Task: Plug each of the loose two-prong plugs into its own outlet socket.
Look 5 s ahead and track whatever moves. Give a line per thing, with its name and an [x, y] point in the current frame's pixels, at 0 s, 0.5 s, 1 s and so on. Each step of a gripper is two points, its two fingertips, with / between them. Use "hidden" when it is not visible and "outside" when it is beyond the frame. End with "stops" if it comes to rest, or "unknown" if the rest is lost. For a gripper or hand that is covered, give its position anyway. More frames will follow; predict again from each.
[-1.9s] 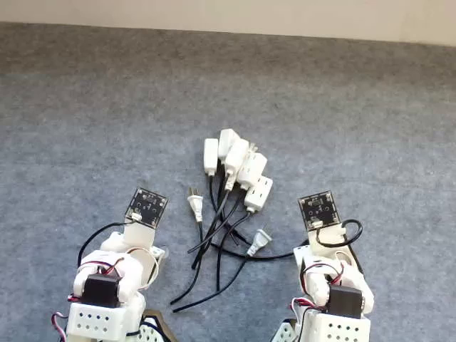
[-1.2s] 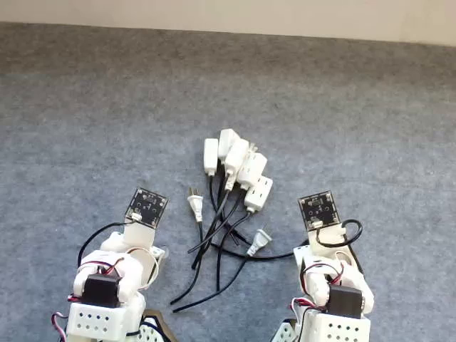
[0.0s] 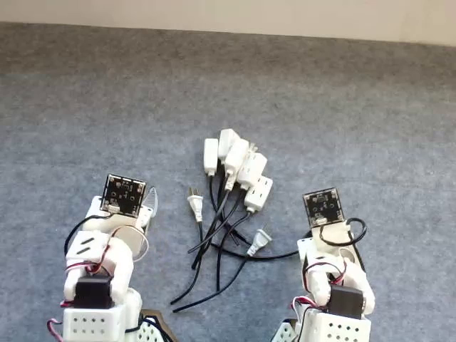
white outlet socket with black cord: [211, 161] [211, 161] [211, 161] [211, 161] [210, 161] [199, 160] [174, 157] [156, 155] [149, 157] [142, 160] [140, 160]
white outlet socket with black cord: [234, 160] [234, 160] [234, 160] [234, 160] [234, 160] [230, 161] [225, 160] [221, 159] stops
white two-prong plug with black cord: [197, 211] [197, 211] [197, 211] [197, 211] [197, 211] [194, 211] [189, 210] stops
left gripper: [131, 188]/[153, 189] [142, 182]/[160, 187] [162, 158]/[179, 166] [187, 130]/[204, 139] [197, 141]/[213, 150] [194, 148]/[209, 157] [161, 143]/[180, 151] [135, 141]/[158, 148] [120, 144]/[146, 151] [104, 147]/[134, 153] [107, 151]/[138, 156]
right gripper: [312, 246]/[326, 244] [318, 246]/[333, 245] [329, 236]/[345, 236] [329, 231]/[348, 232] [312, 247]/[332, 246] stops

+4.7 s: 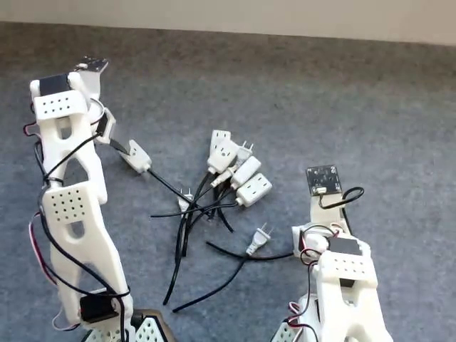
white outlet socket with black cord: [140, 160] [140, 160] [140, 160] [140, 160] [140, 160] [141, 159] [150, 154] [165, 144] [167, 143] [178, 141] [183, 143]
left gripper: [98, 148]/[129, 154] [113, 152]/[144, 157] [127, 157]/[160, 160] [143, 164]/[177, 172] [134, 162]/[169, 170] [109, 152]/[141, 154] [133, 160]/[166, 165] [147, 143]/[180, 155] [111, 125]/[142, 129] [141, 131]/[171, 139] [156, 134]/[185, 139]

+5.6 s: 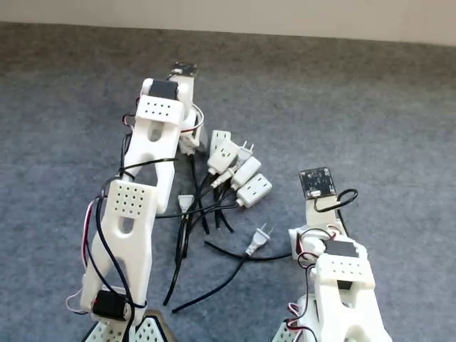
white outlet socket with black cord: [188, 143] [134, 120] [132, 167] [129, 215] [126, 237] [123, 225] [121, 222] stops
left gripper: [178, 148]/[203, 152] [125, 116]/[145, 120] [121, 162]/[136, 174] [117, 208]/[127, 228] [111, 229]/[118, 253] [86, 213]/[100, 231] [51, 206]/[72, 219] [41, 209]/[61, 225] [41, 210]/[60, 225] stops
right gripper: [306, 250]/[326, 248] [306, 250]/[326, 248] [305, 251]/[325, 249] [305, 252]/[325, 249] [305, 251]/[324, 246] [302, 256]/[314, 242] [296, 268]/[301, 245] [300, 267]/[305, 243] [306, 261]/[311, 237] [305, 257]/[311, 236] [307, 264]/[310, 246]

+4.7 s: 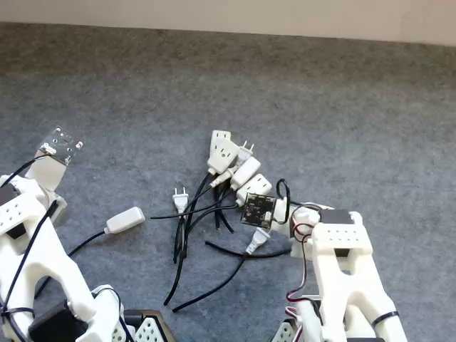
white outlet socket with black cord: [121, 222] [121, 222] [121, 222] [121, 222] [121, 222] [121, 222] [121, 222] [121, 222] [121, 222] [127, 228] [131, 239]
white outlet socket with black cord: [251, 192] [251, 192] [251, 192] [253, 188] [254, 185] [254, 185] [254, 185] [259, 183] stops
white two-prong plug with black cord: [255, 245] [256, 247] [255, 245] [241, 220] [226, 202] [224, 201] [228, 203] [240, 210] [245, 213] stops
white two-prong plug with black cord: [306, 247] [308, 261] [307, 260] [299, 213] [288, 180] [292, 193] [303, 217] [314, 230] [319, 235] [318, 234] [315, 233]
left gripper: [43, 212]/[61, 228] [43, 212]/[61, 228] [37, 210]/[56, 224] [39, 183]/[62, 190] [60, 176]/[85, 182] [72, 193]/[98, 202] [73, 208]/[100, 219] [96, 214]/[118, 231] [109, 216]/[126, 236] [121, 224]/[135, 249] [132, 241]/[145, 272]
right gripper: [305, 256]/[311, 237] [308, 269]/[310, 253] [306, 268]/[309, 253] [296, 221]/[305, 209] [285, 187]/[298, 178] [288, 200]/[301, 192] [299, 225]/[312, 219] [309, 236]/[323, 233] [313, 241]/[328, 239] [313, 240]/[327, 239] [310, 239]/[324, 237]

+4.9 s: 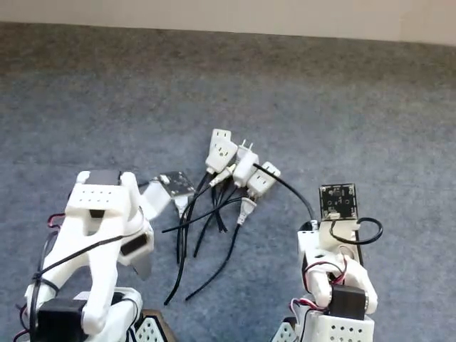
white outlet socket with black cord: [131, 239] [129, 238] [129, 238] [130, 237] [162, 251] [181, 222] [199, 193] [174, 200] [166, 229] [178, 239] [182, 236]
white outlet socket with black cord: [219, 158] [219, 158] [219, 158] [219, 158] [219, 158] [244, 147] [270, 136] [280, 132] stops
white outlet socket with black cord: [244, 172] [243, 171] [243, 171] [243, 171] [248, 167] [254, 159] [260, 151] [263, 147] stops
white outlet socket with black cord: [261, 182] [261, 182] [261, 182] [261, 182] [261, 182] [267, 180] [272, 177] stops
white two-prong plug with black cord: [181, 208] [181, 208] [181, 208] [181, 208] [187, 209] [212, 202] [237, 194] [246, 191] stops
white two-prong plug with black cord: [245, 213] [245, 213] [245, 213] [245, 213] [245, 213] [253, 215] [261, 216] stops
white two-prong plug with black cord: [316, 233] [315, 233] [315, 233] [315, 233] [315, 233] [314, 234] [313, 235] [312, 236] [309, 233] [307, 223] [309, 207]
white two-prong plug with black cord: [241, 158] [241, 158] [241, 158] [241, 158] [239, 157] [240, 153] [241, 148] stops
white two-prong plug with black cord: [221, 177] [221, 177] [221, 177] [221, 177] [222, 176] [234, 172] [247, 168] [252, 166] stops
left gripper: [133, 246]/[145, 279] [131, 222]/[148, 243] [131, 222]/[148, 242] [131, 227]/[143, 249] [168, 242]/[172, 266] [186, 213]/[190, 237] [204, 185]/[209, 207] [180, 192]/[185, 215] [172, 221]/[174, 247] [181, 230]/[184, 257] [182, 228]/[186, 256]
right gripper: [310, 239]/[324, 237] [309, 239]/[323, 237] [309, 239]/[323, 237] [309, 239]/[323, 237] [309, 239]/[323, 237] [308, 241]/[322, 238] [307, 242]/[321, 240] [307, 242]/[321, 240] [304, 241]/[318, 236] [304, 230]/[316, 223] [306, 215]/[317, 205]

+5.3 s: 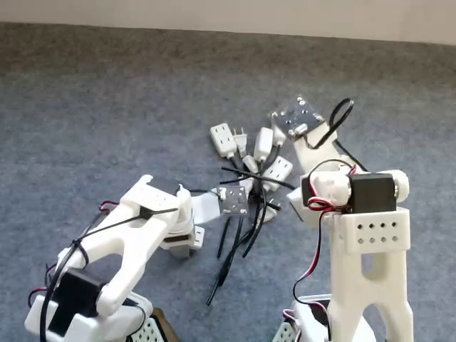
white outlet socket with black cord: [182, 235] [184, 236] [185, 215] [184, 223] [175, 259] [169, 273] [163, 287] [160, 296] [160, 296] [166, 288] [170, 281]
white two-prong plug with black cord: [310, 198] [296, 167] [284, 189] [284, 202] [286, 212] [286, 212] [286, 213] stops
left gripper: [181, 228]/[182, 258] [167, 225]/[171, 249] [146, 205]/[155, 225] [158, 191]/[176, 202] [150, 226]/[161, 243] [115, 232]/[128, 247] [79, 237]/[94, 251] [58, 247]/[75, 259] [73, 264]/[88, 276] [98, 233]/[114, 244] [111, 207]/[128, 217]
right gripper: [306, 206]/[318, 196] [292, 175]/[306, 168] [281, 196]/[293, 189] [281, 209]/[293, 201] [283, 219]/[296, 212] [283, 219]/[296, 212] [283, 220]/[296, 213] [283, 222]/[295, 214] stops

